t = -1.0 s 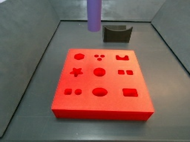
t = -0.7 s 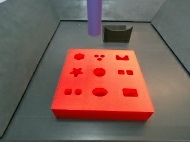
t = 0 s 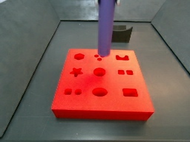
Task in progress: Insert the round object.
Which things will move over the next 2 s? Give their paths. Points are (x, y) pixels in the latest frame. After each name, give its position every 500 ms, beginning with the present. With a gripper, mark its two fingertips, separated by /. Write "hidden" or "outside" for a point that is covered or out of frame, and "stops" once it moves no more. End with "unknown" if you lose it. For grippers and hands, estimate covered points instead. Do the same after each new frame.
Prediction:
purple cylindrical peg: (106, 25) (110, 32) (106, 39) (103, 44) (103, 54)
robot gripper: (97, 5)/(117, 5) (102, 20)/(121, 21) (98, 28)/(117, 29) (95, 34)/(114, 36) (96, 45)/(113, 47)

